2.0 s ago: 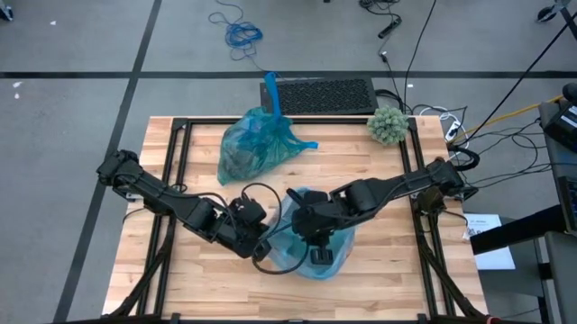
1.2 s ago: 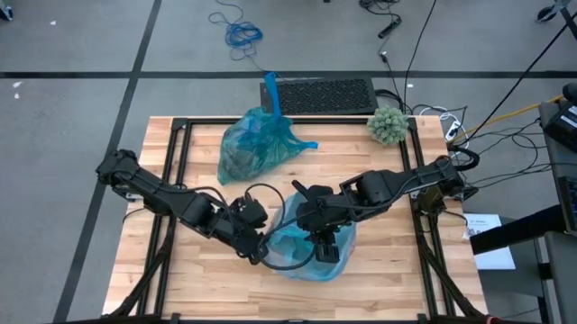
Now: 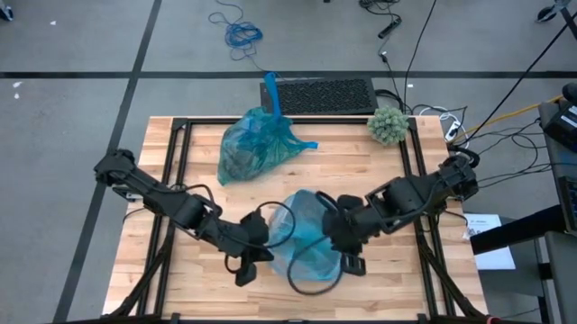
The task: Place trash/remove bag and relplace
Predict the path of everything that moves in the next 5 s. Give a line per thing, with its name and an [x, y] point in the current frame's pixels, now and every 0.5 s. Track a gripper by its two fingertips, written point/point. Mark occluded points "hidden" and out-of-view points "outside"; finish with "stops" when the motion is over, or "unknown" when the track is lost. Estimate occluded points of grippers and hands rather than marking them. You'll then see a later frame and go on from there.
robot's left gripper: [273, 258]/[273, 258] [277, 262]/[277, 262] [279, 260]/[279, 260] [276, 252]/[276, 252] [274, 253]/[274, 253] [268, 241]/[268, 241] [277, 213]/[277, 213] [277, 216]/[277, 216] [274, 218]/[274, 218] [268, 212]/[268, 212] [268, 207]/[268, 207]
robot's right gripper: [332, 247]/[332, 242] [352, 250]/[352, 250] [348, 261]/[348, 261] [355, 271]/[355, 271] [364, 235]/[364, 235] [363, 227]/[363, 227] [362, 211]/[362, 211] [360, 226]/[360, 226] [365, 220]/[372, 218] [356, 220]/[359, 220] [355, 216]/[355, 216]

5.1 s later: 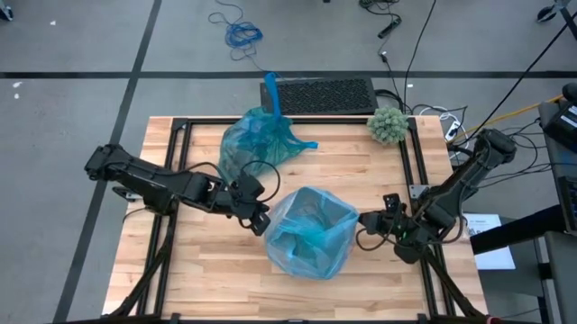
robot's left gripper: [269, 208]/[269, 208] [271, 211]/[271, 211] [270, 213]/[270, 213] [270, 213]/[270, 213] [270, 214]/[270, 214] [270, 214]/[270, 214] [270, 210]/[270, 210] [270, 214]/[270, 214] [268, 206]/[268, 206] [279, 206]/[279, 206] [281, 214]/[281, 214]
robot's right gripper: [354, 216]/[354, 216] [356, 222]/[356, 222] [358, 221]/[362, 221] [363, 223]/[367, 223] [358, 222]/[362, 221] [355, 213]/[355, 213] [353, 221]/[353, 221] [353, 220]/[354, 220] [358, 213]/[361, 212] [360, 212]/[363, 211] [349, 242]/[349, 242]

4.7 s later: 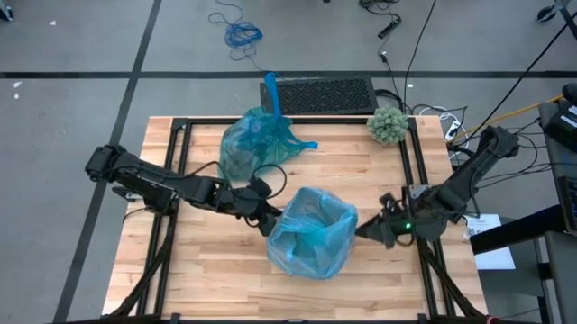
robot's left gripper: [281, 213]/[281, 213] [281, 214]/[281, 214] [281, 214]/[281, 214] [281, 214]/[281, 214] [282, 212]/[282, 212] [282, 212]/[282, 212] [282, 213]/[282, 213] [281, 213]/[281, 213] [281, 210]/[281, 210] [277, 200]/[277, 200] [256, 198]/[256, 198]
robot's right gripper: [356, 231]/[357, 229] [346, 241]/[346, 241] [347, 244]/[347, 244] [361, 239]/[361, 239] [315, 236]/[315, 236] [306, 236]/[306, 236] [308, 237]/[308, 237] [310, 236]/[310, 236] [315, 221]/[315, 221] [336, 233]/[336, 233] [360, 275]/[360, 275]

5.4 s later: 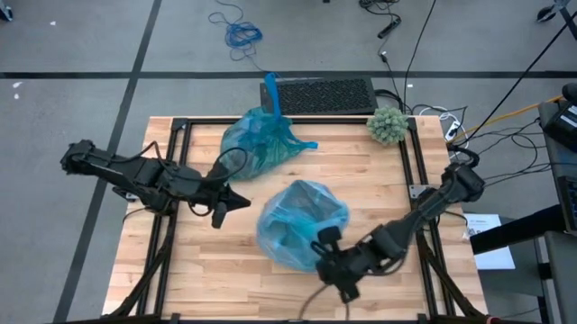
bin with blue plastic liner: [302, 226] [283, 192] stops
robot's left gripper: [251, 204]/[251, 204] [248, 211]/[248, 211] [249, 192]/[249, 192] [261, 168]/[261, 168] [244, 163]/[244, 163] [219, 163]/[219, 163] [220, 164]/[220, 164] [220, 171]/[220, 171] [229, 174]/[229, 174] stops
robot's right gripper: [322, 270]/[322, 270] [292, 239]/[292, 239] [328, 224]/[328, 224] [345, 196]/[345, 196] [364, 178]/[364, 178] [371, 170]/[371, 170] [364, 159]/[364, 159] [364, 161]/[364, 161] [361, 171]/[361, 171] stops

